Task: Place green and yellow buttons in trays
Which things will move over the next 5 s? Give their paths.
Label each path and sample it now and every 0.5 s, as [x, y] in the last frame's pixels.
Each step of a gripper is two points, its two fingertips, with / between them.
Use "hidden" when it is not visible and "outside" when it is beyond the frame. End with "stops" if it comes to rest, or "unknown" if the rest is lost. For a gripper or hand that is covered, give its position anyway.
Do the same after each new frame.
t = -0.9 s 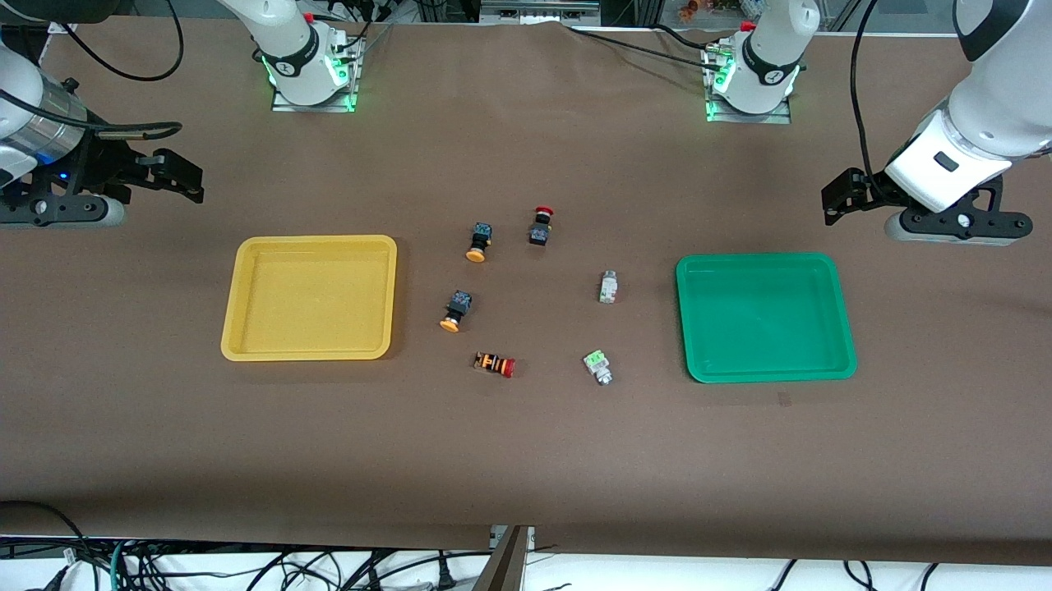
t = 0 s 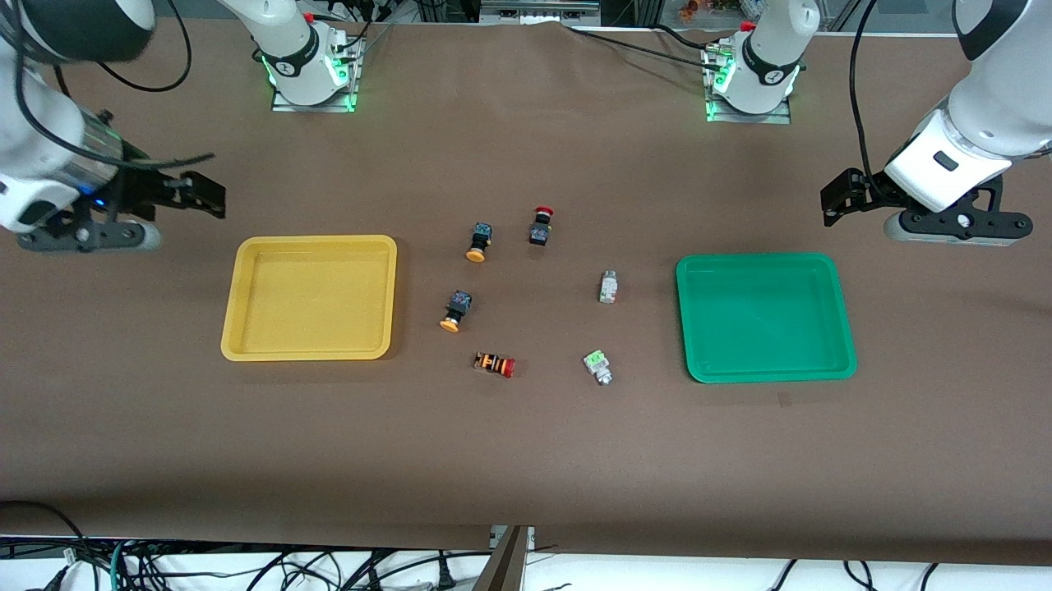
yellow button with black body: [478, 243] [478, 243] [478, 243] [478, 243] [437, 258] [395, 272] [351, 287] [298, 295] hidden [298, 295] [298, 295]
green button with grey-white body: [608, 287] [608, 287] hidden hidden hidden hidden [726, 299] [720, 302] hidden hidden hidden
robot's left gripper: [827, 221]/[893, 225] [730, 247]/[788, 258] [604, 290]/[648, 303] [583, 288]/[623, 301] [597, 293]/[613, 298] [650, 294]/[666, 298] [714, 309]/[731, 313] [695, 326]/[742, 341] [618, 359]/[664, 354] [580, 371]/[618, 355] [591, 369]/[619, 360]
robot's right gripper: [155, 215]/[219, 212] [249, 274]/[302, 273] [384, 263]/[428, 275] [446, 231]/[484, 246] [462, 228]/[497, 241] [474, 234]/[489, 240] [341, 279]/[359, 280] [287, 284]/[306, 284] [320, 295]/[362, 303] [432, 296]/[467, 315] [446, 305]/[465, 316]

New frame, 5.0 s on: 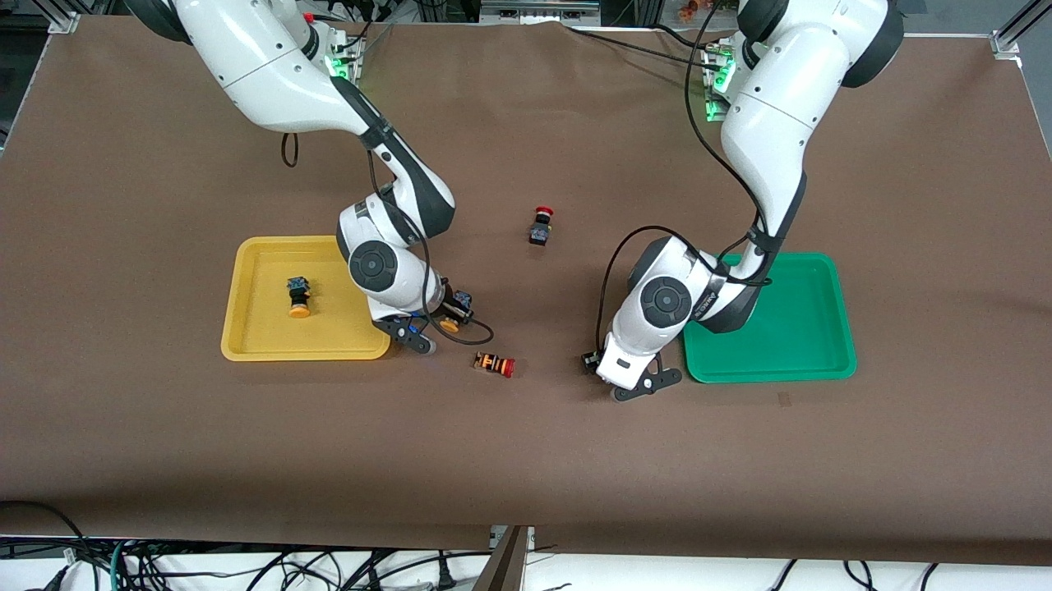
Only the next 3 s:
yellow button with black body: [455, 310] [411, 307] [325, 300] [334, 298] stops
robot's left gripper: [590, 369]/[620, 359] [593, 370]/[611, 364] [695, 356]/[717, 358] [760, 341]/[779, 346] [761, 349]/[804, 362] [845, 297]/[911, 312] [889, 218]/[964, 226]
robot's right gripper: [446, 305]/[466, 316] [402, 307]/[419, 312] [316, 297]/[334, 298] [312, 300]/[343, 301] [206, 279]/[263, 275] [130, 210]/[198, 207] [107, 192]/[177, 188]

